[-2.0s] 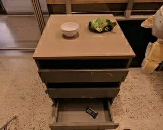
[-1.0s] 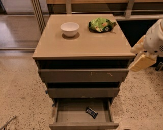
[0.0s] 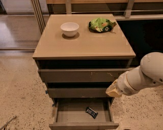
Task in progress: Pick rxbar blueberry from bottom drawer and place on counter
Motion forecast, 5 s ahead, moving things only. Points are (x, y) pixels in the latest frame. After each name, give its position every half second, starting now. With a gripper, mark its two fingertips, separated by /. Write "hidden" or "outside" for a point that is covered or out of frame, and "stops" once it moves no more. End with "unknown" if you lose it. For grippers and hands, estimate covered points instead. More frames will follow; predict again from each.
robot gripper: (106, 93)/(107, 90) (106, 93)/(107, 90) (107, 94)/(107, 92) (106, 96)/(107, 94) (105, 98)/(106, 96) (103, 100)/(104, 98) (100, 104)/(101, 102) (96, 110)/(97, 108) (94, 114)/(95, 112) (93, 115)/(94, 113) (93, 115)/(93, 113)

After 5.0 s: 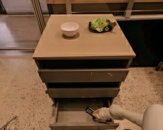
robot gripper: (93, 115)/(93, 113) (91, 116)/(93, 110) (89, 121)/(96, 106) (88, 120)/(95, 106) (87, 120)/(94, 106) (87, 117)/(93, 106) (89, 113)/(92, 107) (89, 114)/(92, 107) (89, 113)/(92, 107) (88, 114)/(91, 107) (88, 115)/(90, 107)

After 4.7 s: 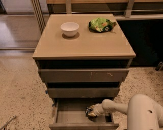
dark blue rxbar blueberry snack bar: (91, 112) (91, 112) (91, 112) (91, 110) (89, 106) (87, 101) (86, 99) (87, 93) (90, 76) (90, 72) (92, 62)
robot gripper: (88, 115)/(90, 107) (88, 115)/(90, 107) (88, 115)/(89, 107) (87, 113)/(88, 105) (85, 109)/(86, 100) (82, 105)/(83, 95) (81, 103)/(83, 93) (82, 97)/(83, 87) (84, 80)/(85, 69) (84, 76)/(85, 66) (86, 66)/(88, 57)

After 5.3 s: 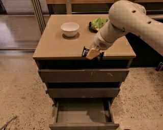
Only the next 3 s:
dark blue rxbar blueberry snack bar: (93, 54) (94, 48) (94, 47) (95, 47) (94, 47) stops
robot gripper: (87, 57)/(89, 50) (88, 51)/(90, 44) (89, 49)/(92, 43) (89, 50)/(92, 43) (89, 49)/(92, 43) (88, 50)/(92, 39) (87, 54)/(96, 30)

